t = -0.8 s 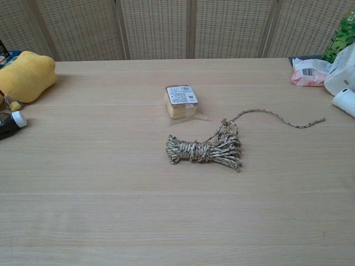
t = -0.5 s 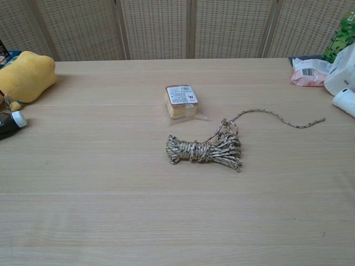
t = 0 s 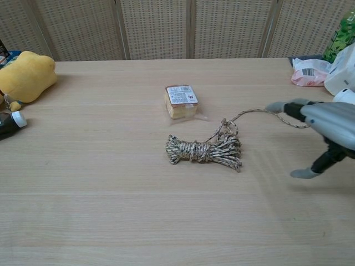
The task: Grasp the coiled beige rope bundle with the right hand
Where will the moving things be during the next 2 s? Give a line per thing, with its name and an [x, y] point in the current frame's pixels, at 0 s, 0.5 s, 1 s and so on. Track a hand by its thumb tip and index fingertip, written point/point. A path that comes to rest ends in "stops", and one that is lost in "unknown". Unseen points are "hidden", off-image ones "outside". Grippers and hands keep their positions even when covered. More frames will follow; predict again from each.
coiled beige rope bundle: [207, 149] [207, 149] [207, 149] [205, 147] [206, 116]
five-fingered robot hand: [291, 174]/[266, 108] [235, 176]/[215, 118] [217, 171]/[204, 118] [210, 163]/[206, 137] [202, 122]/[199, 97]

